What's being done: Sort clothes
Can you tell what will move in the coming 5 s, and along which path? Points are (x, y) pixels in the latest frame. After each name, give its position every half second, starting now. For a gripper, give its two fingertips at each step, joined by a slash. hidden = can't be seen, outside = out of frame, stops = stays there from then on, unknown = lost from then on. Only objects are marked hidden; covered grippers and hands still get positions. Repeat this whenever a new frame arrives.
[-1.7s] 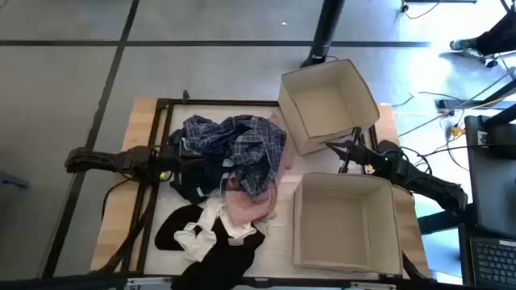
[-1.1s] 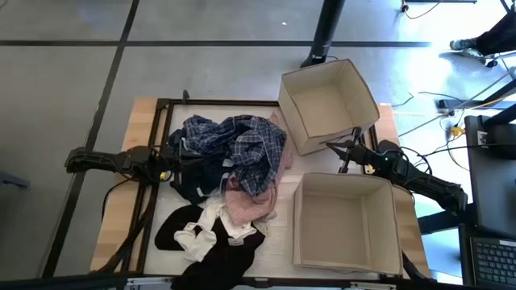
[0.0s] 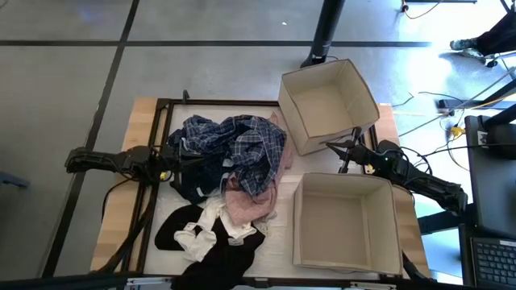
robot's left gripper: (204, 157)/(204, 159) (204, 157)/(204, 159) (204, 157)/(204, 159) (202, 154)/(202, 156) (196, 148)/(196, 149) (195, 143)/(196, 145) (199, 147)/(199, 148) (200, 147)/(200, 149) stops
robot's right gripper: (326, 145)/(326, 144) (326, 145)/(326, 144) (326, 145)/(326, 144) (332, 141)/(332, 140) (331, 126)/(331, 125) (296, 110)/(297, 109) (262, 118)/(262, 117) (247, 140)/(244, 134) (250, 167)/(240, 149) (253, 143)/(246, 125) (252, 139)/(249, 131)

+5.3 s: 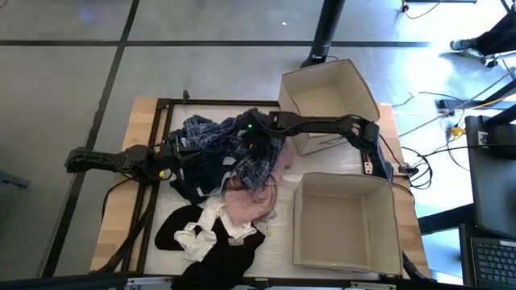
blue plaid shirt: (239, 143) (236, 131) (264, 104) (301, 72) (329, 56) (328, 79) (319, 92) (319, 95) (318, 98) stops
robot's right gripper: (251, 132)/(251, 132) (243, 112)/(243, 112) (250, 63)/(250, 62) outside outside (346, 21)/(347, 20) (330, 86)/(331, 85) (337, 96)/(340, 86) (290, 86)/(294, 70) (284, 97)/(285, 83) (285, 86)/(285, 85)

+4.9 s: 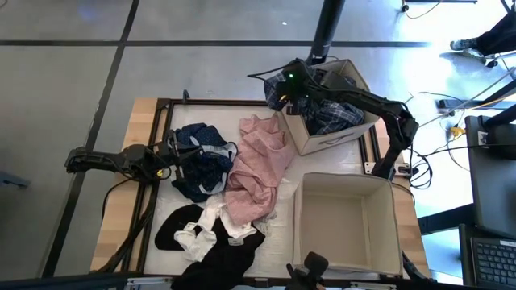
blue plaid shirt: (318, 100) (322, 95) (326, 103) (326, 103) (326, 103) (326, 103) (324, 109) stops
robot's right gripper: (285, 88)/(285, 87) (315, 61)/(315, 61) (336, 87)/(336, 86) (335, 108)/(337, 98) (343, 126)/(344, 114) (360, 125)/(364, 114) (347, 140)/(351, 130) (319, 110)/(322, 98) (262, 119)/(262, 105) (237, 142)/(233, 124) (216, 160)/(214, 144)

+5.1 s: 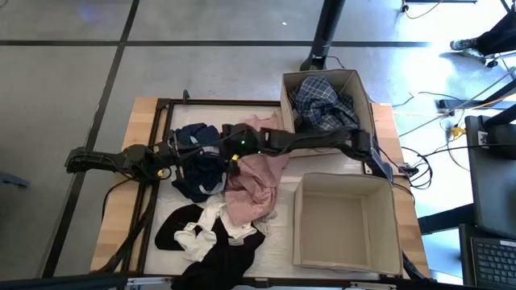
navy dotted garment: (202, 162) (201, 162) (211, 151) (229, 133) (246, 115) (303, 79) (355, 85) (359, 91) (338, 91) (327, 107) (325, 111)
robot's right gripper: (212, 163)/(210, 146) (215, 173)/(213, 159) (213, 160)/(212, 160) (221, 125)/(221, 124) (262, 63)/(262, 61) (356, 3)/(357, 2) outside outside (325, 3)/(326, 2) (324, 68)/(324, 67) (317, 102)/(317, 101)

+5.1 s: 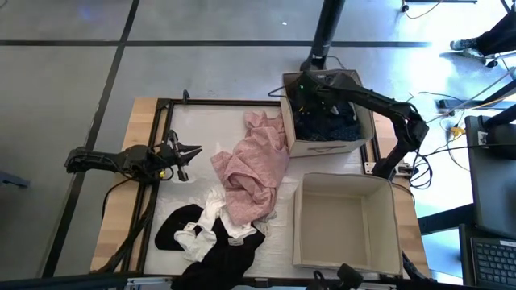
pink garment: (254, 169) (254, 169) (254, 169) (254, 169) (254, 169) (254, 169) (253, 168) (250, 163) (248, 140) (276, 87) (324, 61)
robot's right gripper: (317, 108)/(317, 107) (315, 119)/(315, 114) (304, 103)/(306, 89) (266, 131)/(263, 117) (257, 161)/(252, 148) (261, 162)/(255, 151) (256, 156)/(256, 155) (252, 143)/(251, 142) (255, 107)/(255, 107) (292, 52)/(292, 51) (370, 10)/(371, 10)

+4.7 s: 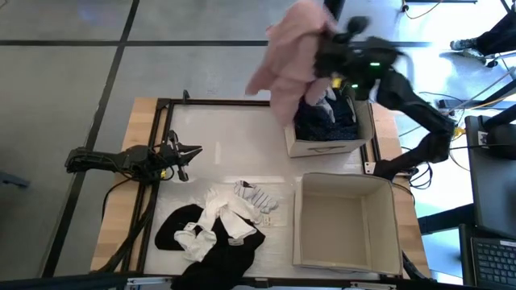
pink garment: (294, 60) (343, 62) (338, 91) (331, 111) (331, 113) (331, 113) (331, 113) (330, 111) (330, 111) (329, 116) (329, 116)
robot's right gripper: (323, 27)/(323, 26) (385, 12)/(385, 12) (352, 69)/(352, 69) (331, 95)/(331, 94) (327, 71)/(327, 70) (327, 100)/(327, 100) (329, 107)/(329, 106) (335, 102)/(336, 92) (319, 99)/(321, 88) (313, 124)/(314, 114) (309, 111)/(310, 99)

